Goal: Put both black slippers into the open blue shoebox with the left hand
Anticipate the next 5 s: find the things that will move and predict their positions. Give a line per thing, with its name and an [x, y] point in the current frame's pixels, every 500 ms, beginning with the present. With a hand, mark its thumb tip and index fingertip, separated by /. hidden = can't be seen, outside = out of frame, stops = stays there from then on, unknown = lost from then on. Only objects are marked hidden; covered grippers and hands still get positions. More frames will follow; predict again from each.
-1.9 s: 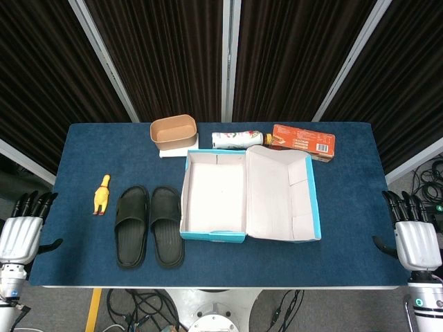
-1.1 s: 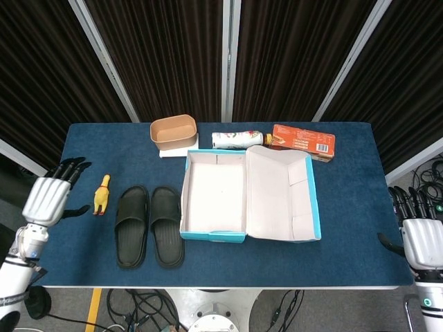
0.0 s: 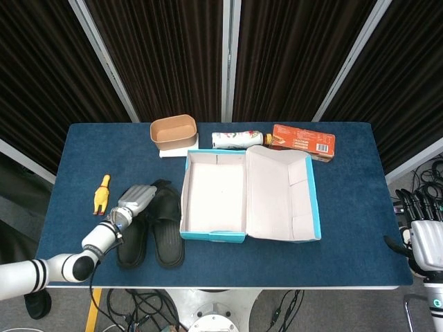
black slipper: [167, 226] [167, 226] [158, 221] [158, 195] [203, 177] [222, 178] [224, 182] [226, 189] [227, 195] stops
left robot hand: [156, 212]/[172, 184] [156, 216]/[168, 189] [145, 211]/[156, 184] [145, 190]/[150, 159] [187, 170]/[195, 139] [207, 172]/[213, 143] [209, 177]/[217, 148] [212, 184]/[220, 156] [214, 192]/[220, 165] [214, 197]/[221, 167] [214, 197]/[222, 156]
right robot hand: [385, 237]/[397, 190] [386, 238]/[397, 192] [387, 238]/[400, 192] [389, 238]/[402, 191] [392, 235]/[404, 186] [394, 234]/[405, 185] [395, 234]/[407, 186] [396, 236]/[409, 187] stops

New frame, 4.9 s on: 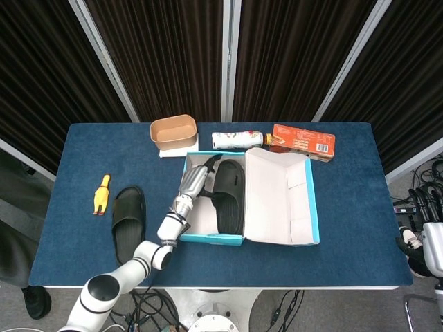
black slipper: [129, 226] [129, 226] [129, 226] [129, 226] [130, 231] [129, 199] [172, 176] [199, 174] [205, 186] [207, 195] [206, 198]
left robot hand: [214, 196]/[222, 156] [213, 200]/[219, 157] [145, 198]/[152, 161] [122, 214]/[133, 186] [119, 222]/[129, 196] [117, 196]/[119, 166] [157, 175]/[160, 142] [186, 175]/[191, 142] [194, 186]/[200, 154] [196, 193]/[202, 164] [196, 197]/[200, 168]
right robot hand: [397, 238]/[410, 190] [395, 239]/[407, 191] [391, 238]/[403, 190] [389, 238]/[399, 190] [389, 238]/[400, 191] stops

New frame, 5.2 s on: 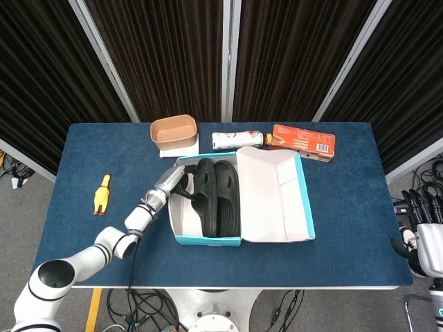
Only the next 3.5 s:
left robot hand: [196, 199]/[199, 169] [196, 204]/[202, 170] [192, 204]/[206, 164] [189, 203]/[205, 163] [194, 200]/[204, 161] [196, 210]/[207, 167] [192, 210]/[203, 172] [183, 194]/[189, 169]
right robot hand: [391, 239]/[403, 191] [393, 241]/[405, 193] [396, 243]/[408, 195] [395, 243]/[408, 196] [393, 243]/[405, 196] [394, 244]/[406, 196] [395, 244]/[408, 197] [400, 246]/[415, 199]

